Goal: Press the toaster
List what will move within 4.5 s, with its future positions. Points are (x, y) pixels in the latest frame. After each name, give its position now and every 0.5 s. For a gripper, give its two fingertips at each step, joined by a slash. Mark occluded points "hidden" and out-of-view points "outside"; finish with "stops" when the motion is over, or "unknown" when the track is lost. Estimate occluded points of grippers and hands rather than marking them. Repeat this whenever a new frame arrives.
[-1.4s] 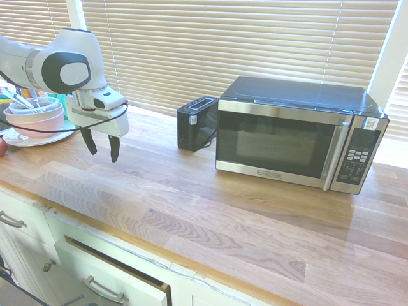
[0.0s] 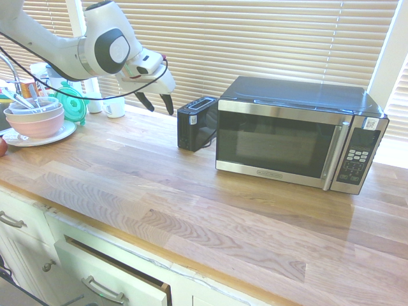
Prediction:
black toaster lever: (183, 117) (183, 117) (183, 117) (183, 117) (183, 117) (183, 117) (183, 117) (183, 117) (183, 123) (184, 128)
gripper: (173, 110)/(155, 107) (181, 108)/(163, 103) (188, 107)/(170, 105) (188, 106)/(170, 105) (186, 106)/(174, 105) (184, 106)/(180, 105) (183, 108)/(183, 108) (182, 110)/(182, 110) (184, 115)/(184, 115) (184, 122)/(184, 122)

